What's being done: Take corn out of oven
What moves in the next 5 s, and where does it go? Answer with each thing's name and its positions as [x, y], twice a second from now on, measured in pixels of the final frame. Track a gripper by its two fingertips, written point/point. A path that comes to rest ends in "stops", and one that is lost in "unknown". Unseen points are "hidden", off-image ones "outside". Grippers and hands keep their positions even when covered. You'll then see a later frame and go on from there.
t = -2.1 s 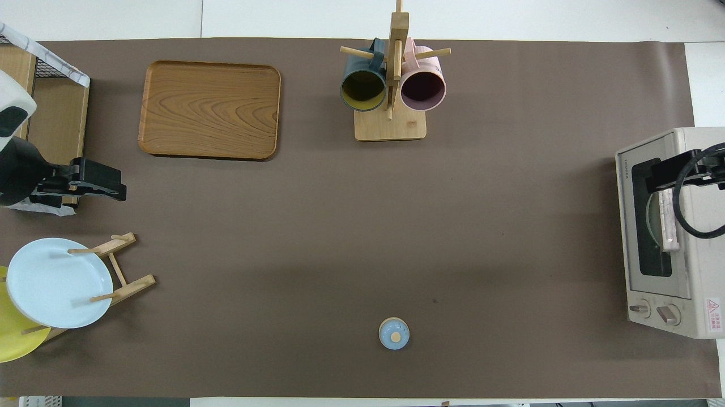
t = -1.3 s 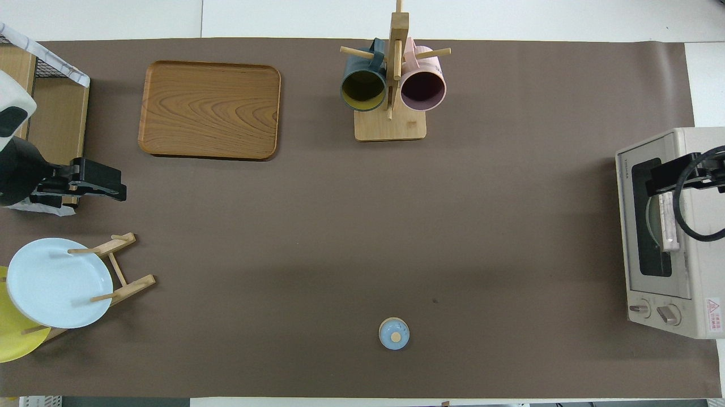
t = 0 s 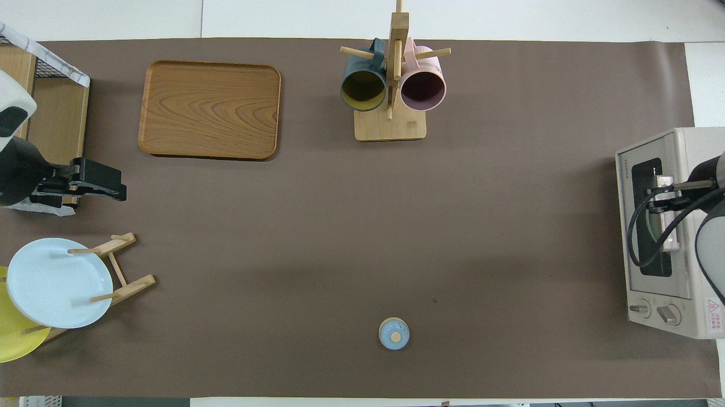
toaster oven door: [654, 215] [654, 215] [654, 215] [654, 215] [650, 215] [634, 216] [614, 218] [595, 221] stops
robot's right gripper: [662, 205]/[661, 205] [685, 211]/[684, 211] [679, 208]/[678, 208] [674, 213]/[673, 213] [671, 214]/[671, 214] [620, 214]/[620, 214] [575, 206]/[575, 206] [553, 205]/[553, 205] [543, 205]/[543, 206] [545, 204]/[544, 204] [599, 211]/[576, 213]

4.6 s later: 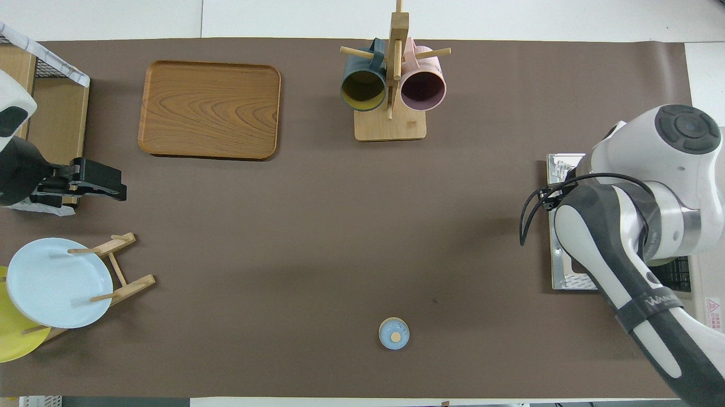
light green plate: hidden hidden [636, 210] [629, 204] [607, 198] [530, 207] [420, 224] [395, 232] [383, 236] stops
yellow corn cob: hidden hidden [624, 213] [620, 205] [598, 197] [528, 204] [430, 219] [402, 228] [387, 234] stops
robot's left gripper: [116, 190]/[55, 198] [116, 190]/[55, 198] [117, 190]/[56, 198] [118, 190]/[56, 198] [118, 190]/[56, 198] [117, 190]/[55, 198] [117, 191]/[56, 199] [105, 192]/[44, 202] [105, 200]/[45, 213] [153, 206]/[96, 225] [241, 212]/[193, 240]
robot's right gripper: [558, 203]/[550, 204] [605, 214]/[583, 216] [601, 215]/[583, 217] [596, 218]/[591, 218] [561, 211]/[559, 212] [478, 217]/[477, 217] [381, 222]/[380, 222] [346, 231]/[344, 231] [358, 219]/[347, 218] [452, 216]/[452, 216] [519, 216]/[519, 216]

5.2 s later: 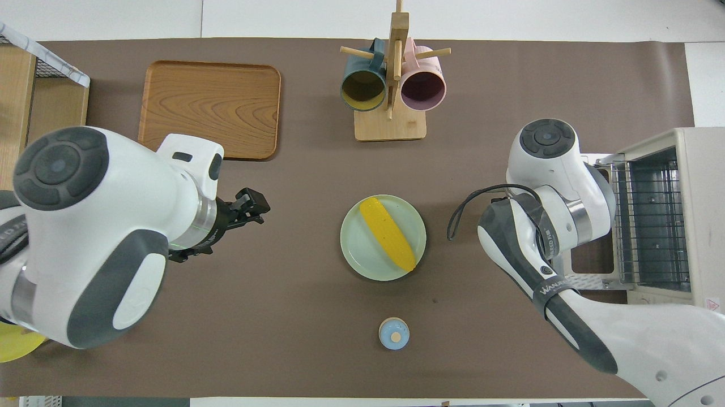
toaster oven door: [589, 222] [589, 222] [589, 222] [592, 220] hidden [646, 215] [652, 215] stops
yellow corn cob: [387, 234] [387, 234] [387, 234] [387, 234] [387, 234] [391, 226] [346, 211] [226, 162] [206, 126] [207, 103] [212, 102]
robot's left gripper: [273, 215]/[229, 245] [355, 210]/[324, 243] [398, 213]/[371, 244] [398, 213]/[373, 244] [392, 219]/[373, 242] [390, 217]/[376, 235] [320, 185]/[299, 200] [210, 144]/[186, 150] [211, 99]/[190, 105] [220, 95]/[200, 101] [222, 95]/[198, 102]
robot's right gripper: [524, 218]/[524, 218] [540, 220]/[539, 220] [547, 217]/[547, 217] [552, 217]/[552, 217] [630, 212]/[630, 212] [656, 214]/[656, 214] [674, 212]/[673, 212] [659, 195]/[650, 197] [687, 178]/[630, 185] [678, 173]/[618, 182] [692, 178]/[631, 185]

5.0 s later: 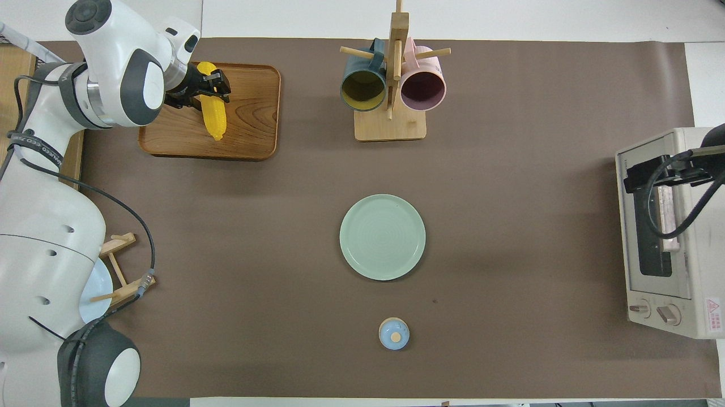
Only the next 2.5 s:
robot's left gripper: [223, 95]/[197, 103] [216, 93]/[178, 104] [181, 114]/[133, 126] [142, 177]/[86, 190] [140, 209]/[83, 219] [121, 195]/[62, 207]
robot's right gripper: [693, 178]/[632, 184] [696, 178]/[635, 183] [713, 179]/[649, 183] [716, 175]/[651, 179] stops

